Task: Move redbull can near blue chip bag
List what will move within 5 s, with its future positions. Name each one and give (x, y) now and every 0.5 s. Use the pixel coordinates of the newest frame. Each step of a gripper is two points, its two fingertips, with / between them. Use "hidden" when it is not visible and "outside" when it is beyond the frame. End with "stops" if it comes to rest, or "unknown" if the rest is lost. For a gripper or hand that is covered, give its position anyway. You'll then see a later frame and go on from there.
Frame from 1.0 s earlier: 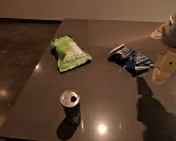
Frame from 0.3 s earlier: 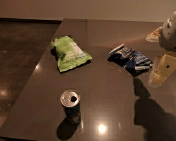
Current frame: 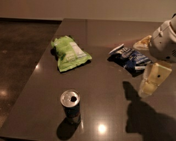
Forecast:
Red Bull can: (71, 107) (71, 107) (71, 107) (71, 107) (71, 107) (76, 103) (91, 89) (105, 76) (113, 68) (117, 64) (119, 63)
robot gripper: (134, 47)/(142, 96) (112, 55)/(122, 110) (90, 66)/(102, 127) (74, 75)/(85, 135) (63, 84)/(71, 135) (66, 89)/(69, 117) (82, 77)/(83, 95) (97, 65)/(97, 80) (107, 56)/(106, 69) (111, 53)/(109, 65) (115, 52)/(112, 64)

